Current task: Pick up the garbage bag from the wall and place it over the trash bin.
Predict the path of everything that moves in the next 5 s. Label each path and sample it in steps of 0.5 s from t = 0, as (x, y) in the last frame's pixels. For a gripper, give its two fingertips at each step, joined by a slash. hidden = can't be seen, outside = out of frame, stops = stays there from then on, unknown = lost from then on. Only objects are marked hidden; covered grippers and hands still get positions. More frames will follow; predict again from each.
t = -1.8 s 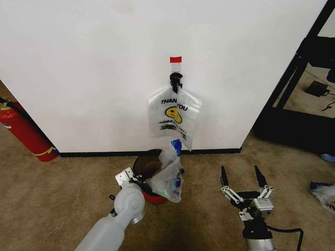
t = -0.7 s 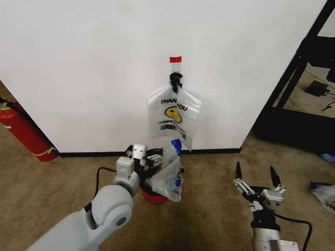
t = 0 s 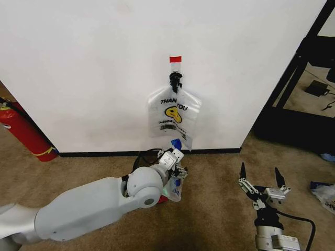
robot's left gripper: (170, 154)/(186, 168) (169, 161)/(182, 171) (171, 161)/(175, 164) (171, 165)/(171, 165) (176, 164)/(176, 164) (169, 161)/(169, 161) (167, 164)/(167, 164) (166, 164)/(166, 164) (165, 165)/(165, 165) stops
robot's right gripper: (274, 168)/(245, 165) (271, 169)/(243, 165) (266, 169)/(238, 166) (254, 171)/(228, 169) (231, 156)/(211, 160) (201, 155)/(184, 163) (194, 156)/(177, 161) (188, 158)/(172, 161) (187, 162)/(171, 164) (181, 164)/(173, 164) (175, 166)/(175, 166)

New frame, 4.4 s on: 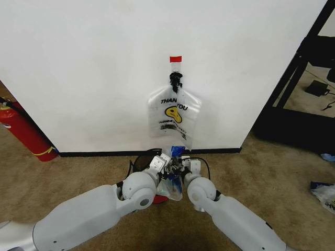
red trash bin with black rim: (157, 176) (156, 176) (158, 174) (161, 170) (165, 172) (167, 175) (167, 176) (169, 175) stops
robot's left gripper: (165, 165)/(165, 165) (163, 165)/(163, 165) (160, 161)/(160, 161) (144, 155)/(145, 155) (139, 154)/(139, 154) (133, 151)/(133, 151) (126, 161)/(126, 161) (134, 148)/(143, 154) (142, 134)/(155, 154) (150, 138)/(158, 158) (163, 141)/(168, 161)
robot's right gripper: (182, 164)/(172, 164) (176, 166)/(175, 166) (177, 165)/(177, 165) (182, 162)/(182, 162) (190, 167)/(190, 167) (189, 170)/(189, 170) (188, 168)/(188, 168) (191, 167)/(191, 167) (192, 166)/(192, 166) (190, 168)/(190, 168) (190, 169)/(190, 169)

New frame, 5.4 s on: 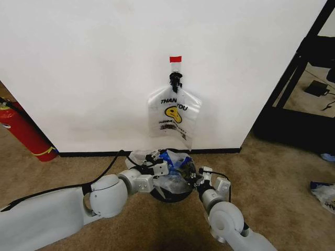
clear garbage bag with blue handles: (163, 170) (162, 171) (163, 172) (163, 171) (162, 169) (163, 169) (165, 169) (171, 168) (171, 167) (173, 167) (175, 166)
red trash bin with black rim: (170, 176) (169, 176) (169, 177) (169, 176) (169, 175) (169, 174) (171, 173) (176, 171) (177, 171) (178, 169) (179, 167)
robot's left gripper: (165, 149)/(169, 163) (168, 156)/(168, 158) (175, 150)/(175, 150) (175, 137)/(175, 137) (155, 138)/(155, 138) (138, 148)/(138, 148) (138, 129)/(143, 133) (158, 157)/(173, 171) (153, 160)/(169, 171) (157, 169)/(162, 173) (161, 175)/(161, 175)
robot's right gripper: (191, 169)/(191, 169) (190, 169)/(190, 169) (190, 170)/(190, 170) (186, 172)/(186, 172) (188, 168)/(188, 168) (191, 162)/(191, 162) (194, 165)/(194, 165) (199, 162)/(198, 162) stops

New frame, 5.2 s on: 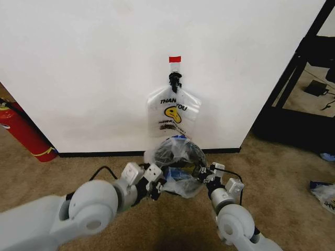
robot's left gripper: (166, 181)/(166, 182) (161, 199)/(161, 200) (158, 195)/(158, 195) (146, 184)/(153, 191) (145, 167)/(164, 181) (145, 166)/(161, 177) (150, 171)/(155, 175) (153, 170)/(153, 170) (151, 162)/(151, 162) (136, 163)/(136, 163) (144, 181)/(144, 181)

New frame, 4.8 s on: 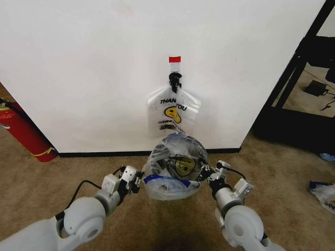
robot's left gripper: (142, 173)/(142, 173) (145, 183)/(146, 184) (134, 168)/(146, 176) (154, 171)/(172, 191) (154, 172)/(168, 189) (158, 180)/(162, 185) (162, 185)/(162, 185) (163, 198)/(163, 198) (163, 197)/(163, 197) (160, 198)/(160, 198) (153, 194)/(158, 199)
robot's right gripper: (202, 158)/(201, 158) (203, 158)/(203, 158) (204, 160)/(204, 160) (206, 161)/(206, 161) (201, 162)/(201, 162) (199, 162)/(199, 162) (198, 162)/(198, 162) (201, 159)/(201, 159) (197, 164)/(197, 164) (196, 165)/(195, 165) (199, 164)/(198, 164)

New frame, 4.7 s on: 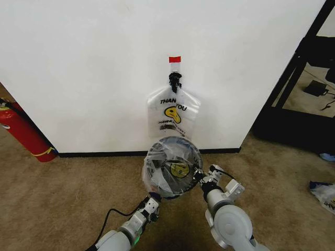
robot's left gripper: (160, 197)/(160, 197) (149, 191)/(158, 200) (150, 168)/(170, 181) (169, 163)/(178, 167) (168, 166)/(168, 166) (171, 167)/(171, 167) (182, 176)/(182, 176) (169, 160)/(170, 160) (177, 163)/(177, 163) (181, 168)/(181, 168) (169, 164)/(169, 164)

